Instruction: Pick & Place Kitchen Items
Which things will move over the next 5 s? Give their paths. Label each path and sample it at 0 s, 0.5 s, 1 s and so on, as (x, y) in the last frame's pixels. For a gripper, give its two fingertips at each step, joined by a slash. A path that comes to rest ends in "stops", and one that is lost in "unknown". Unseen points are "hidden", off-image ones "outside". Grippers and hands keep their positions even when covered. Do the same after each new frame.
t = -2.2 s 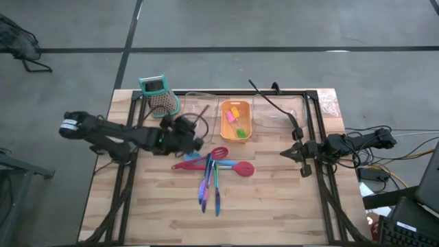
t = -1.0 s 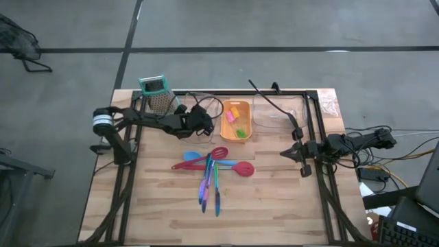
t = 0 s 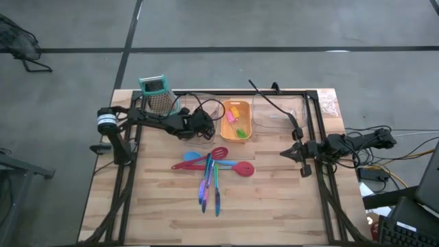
robot's left gripper: (201, 117)/(205, 120) (203, 117)/(208, 121) (207, 147)/(211, 153) (205, 167)/(209, 173) (205, 172)/(209, 177) (204, 175)/(208, 179) (203, 174)/(207, 179) stops

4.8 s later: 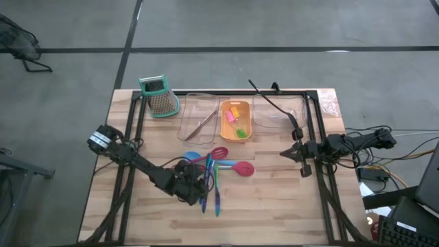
iridescent knife with teal handle: (204, 179) (204, 180) (204, 180) (204, 178) (199, 154) (196, 123) (197, 119) (198, 123) stops
iridescent knife with purple handle: (207, 187) (207, 190) (206, 197) (207, 200) stops
robot's left gripper: (204, 173)/(208, 177) (202, 172)/(206, 176) (204, 173)/(205, 175) (207, 174)/(208, 175) (201, 152)/(203, 154) (196, 113)/(198, 114) (199, 112)/(201, 113) (199, 113)/(202, 115) (206, 130)/(209, 133) (205, 178)/(207, 182) (209, 187)/(210, 189)

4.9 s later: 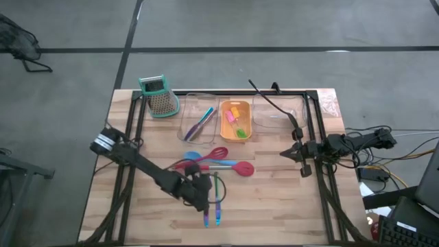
iridescent knife with purple handle: (207, 200) (204, 207) (201, 215) (196, 225) (195, 231) stops
robot's left gripper: (210, 186)/(211, 188) (209, 191)/(209, 191) (203, 203)/(203, 204) (199, 213)/(199, 213) (198, 217)/(198, 218) (203, 228)/(203, 231) (208, 242)/outside (209, 241)/outside outside outside outside

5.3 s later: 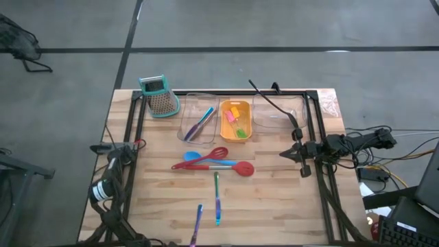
iridescent knife with purple handle: (195, 233) (195, 233) (195, 233) (196, 233) (198, 232) (201, 233) (207, 237) (217, 243) (219, 238) (221, 233) (223, 229)
robot's left gripper: outside outside outside outside outside outside outside outside outside (206, 240)/(206, 240) (207, 239)/(207, 239)

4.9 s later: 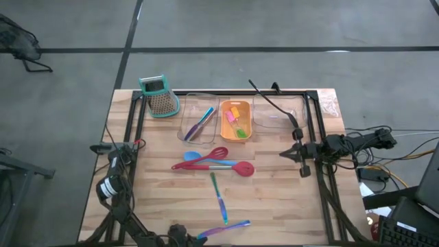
robot's left gripper: (207, 239)/(207, 239) (206, 239)/(206, 239) (206, 239)/(206, 239) (206, 239)/(206, 239) (207, 238)/(207, 238) (207, 239)/(207, 239) (207, 240)/(207, 240) (207, 239)/(208, 240) (207, 239)/(208, 240) outside outside
robot's right gripper: (279, 155)/(279, 155) (279, 154)/(279, 154) (283, 153)/(283, 153) (278, 170)/(277, 170) (263, 197)/(259, 190) (253, 226)/(246, 215) (249, 232)/(243, 222) (245, 231)/(242, 225) (242, 221)/(242, 221) (241, 224)/(241, 224) (239, 227)/(239, 227)

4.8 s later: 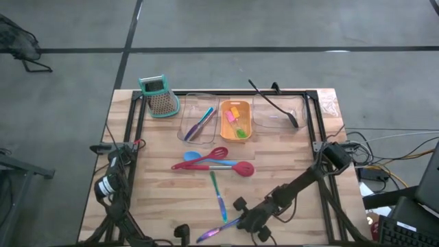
iridescent knife with purple handle: (220, 229) (221, 228) (220, 229) (220, 229) (220, 231) (226, 236) stops
robot's right gripper: (240, 228)/(240, 228) (234, 223)/(234, 223) (233, 220)/(233, 220) (230, 224)/(230, 223) (223, 229)/(223, 229) (224, 236)/(224, 236) (225, 234)/(225, 234) (238, 221)/(238, 221) (256, 203)/(256, 203) (258, 198)/(257, 198) (257, 199)/(257, 199)

